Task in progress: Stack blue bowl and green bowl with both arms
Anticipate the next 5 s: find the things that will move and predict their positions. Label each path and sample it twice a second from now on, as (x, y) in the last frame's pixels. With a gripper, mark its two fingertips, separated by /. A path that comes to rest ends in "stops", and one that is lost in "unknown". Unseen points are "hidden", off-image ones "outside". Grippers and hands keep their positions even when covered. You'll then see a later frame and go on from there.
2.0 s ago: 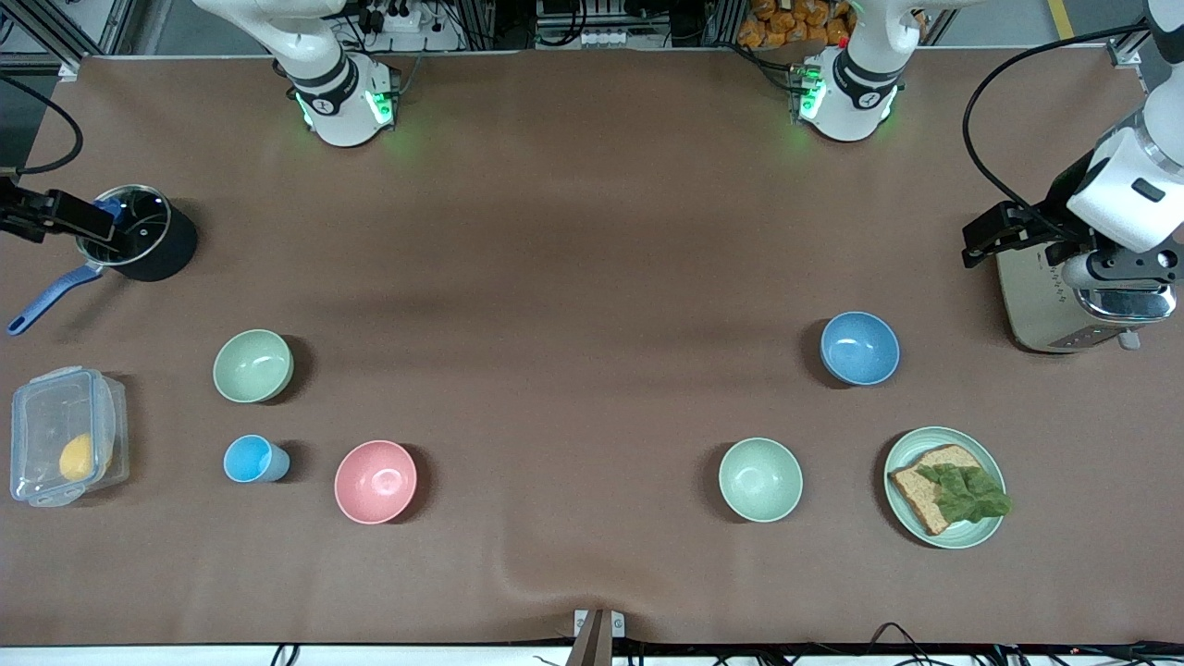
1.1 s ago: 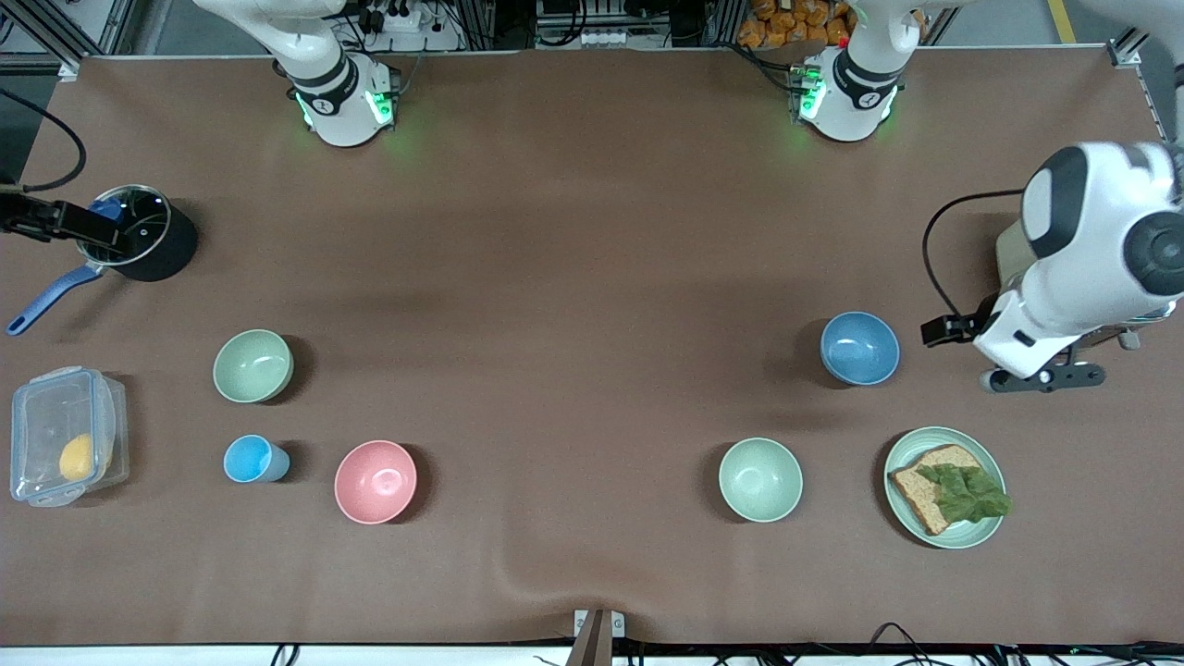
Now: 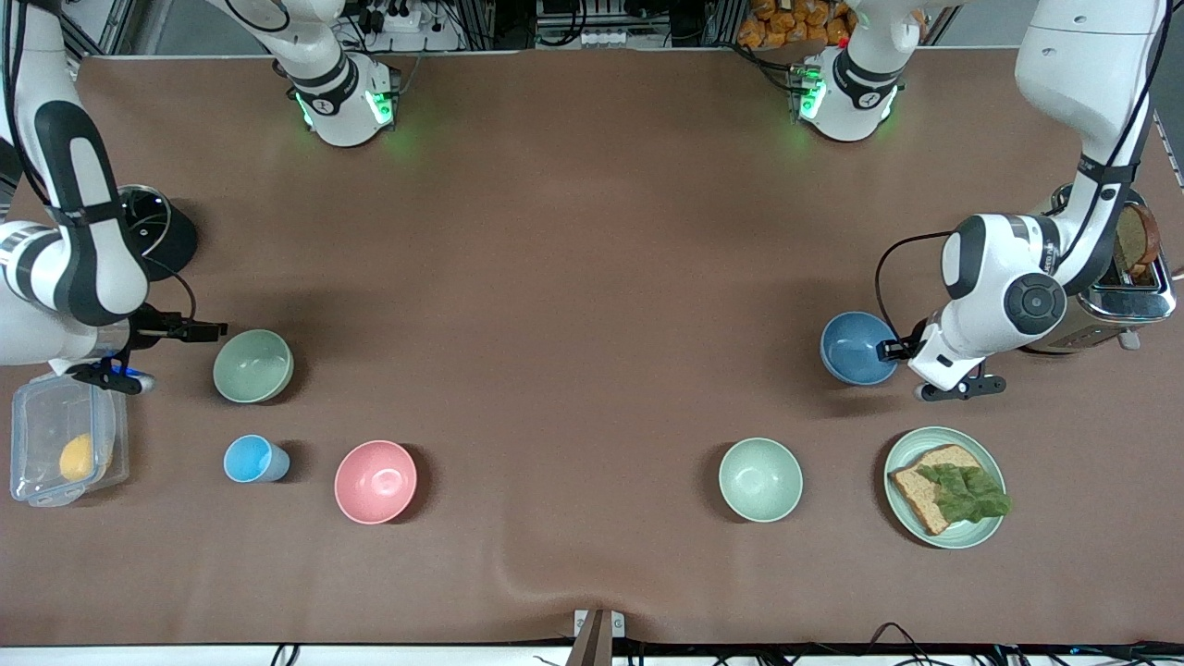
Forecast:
green bowl: (253, 366) (253, 366) (253, 356) (262, 354) (272, 355) (279, 354) (313, 350) (387, 344) (467, 357) (548, 370) (602, 376)
robot's left gripper: (885, 358)/(917, 353) (890, 356)/(904, 354) (896, 360)/(900, 360) (898, 365)/(901, 365) (892, 355)/(895, 354) stops
robot's right gripper: (181, 318)/(224, 329) (216, 330)/(258, 338) (230, 341)/(269, 348) (249, 347)/(260, 349) (259, 350)/(262, 351) (261, 352)/(264, 352) (280, 346)/(283, 346) (375, 342)/(378, 342) (479, 348)/(481, 349) (550, 359)/(551, 360) (584, 356)/(592, 364)

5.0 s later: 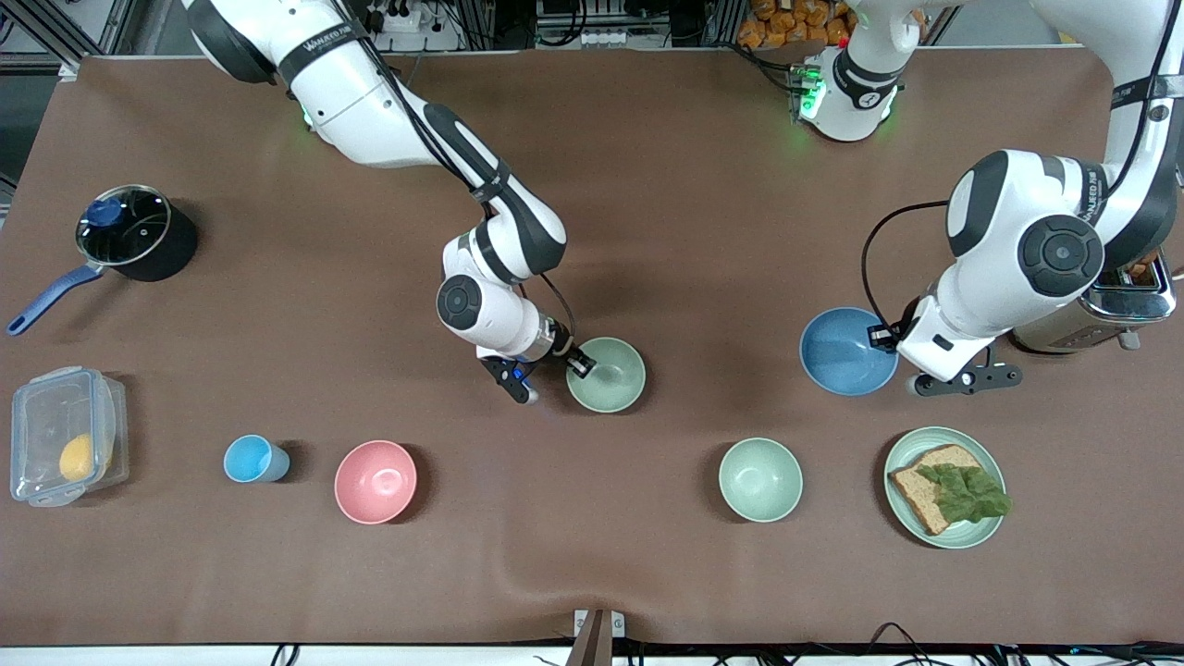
blue bowl: (849, 352) (849, 352) (847, 350) (831, 341) (814, 332) (744, 329) (661, 340) (629, 359) (607, 363) stops
robot's left gripper: (889, 348)/(893, 348) (889, 348)/(892, 348) (889, 348)/(892, 347) (882, 338)/(885, 338) (855, 332)/(858, 332) (801, 325)/(804, 324) (688, 332)/(691, 331) (665, 353)/(668, 352) (642, 356)/(645, 355) stops
robot's right gripper: (582, 356)/(593, 366) (565, 355)/(594, 387) (527, 358)/(551, 399) (520, 370)/(532, 419) (541, 375)/(549, 420) (565, 361)/(574, 406) (550, 375)/(557, 421) (541, 386)/(546, 433) stops

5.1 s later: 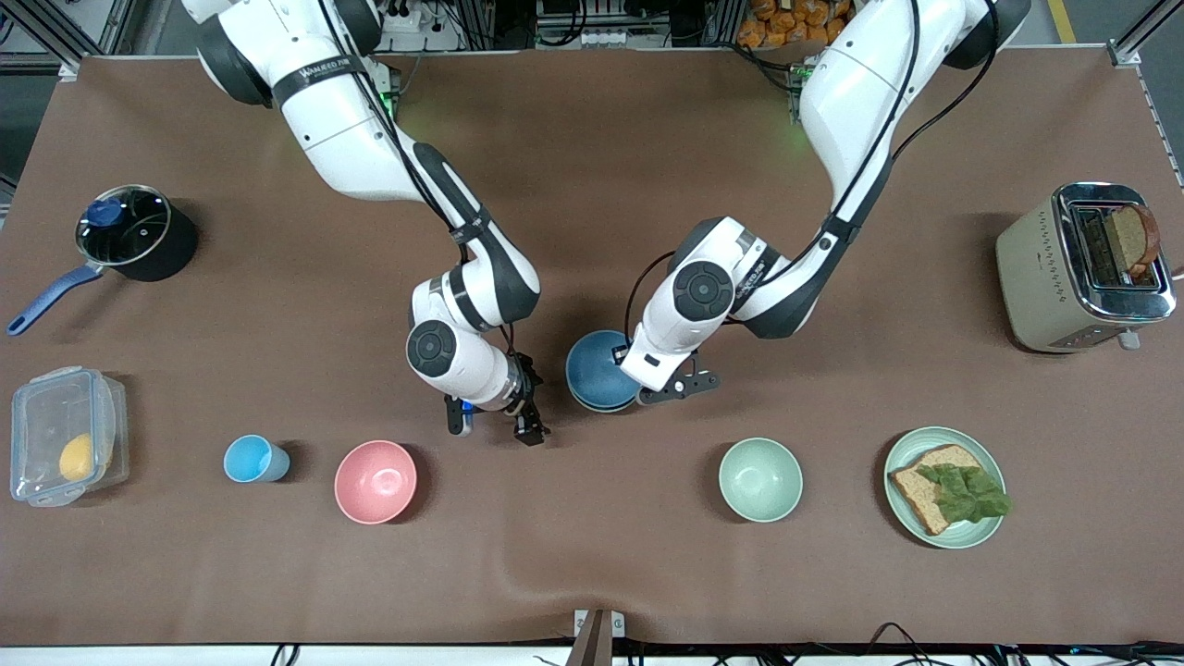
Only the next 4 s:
robot's left gripper: (639, 363)/(642, 362) (634, 366)/(638, 365) (620, 373)/(655, 366) (678, 403)/(731, 385) (873, 336)/(942, 316) (997, 286)/(1074, 275) (1014, 269)/(1094, 260) (1010, 263)/(1089, 255) (1011, 260)/(1090, 252)
robot's right gripper: (539, 385)/(546, 432) (539, 385)/(546, 432) (539, 386)/(544, 433) (527, 397)/(531, 444) (492, 394)/(503, 443) (326, 381)/(354, 427) (228, 306)/(278, 322) (163, 270)/(231, 267) (130, 231)/(202, 228)

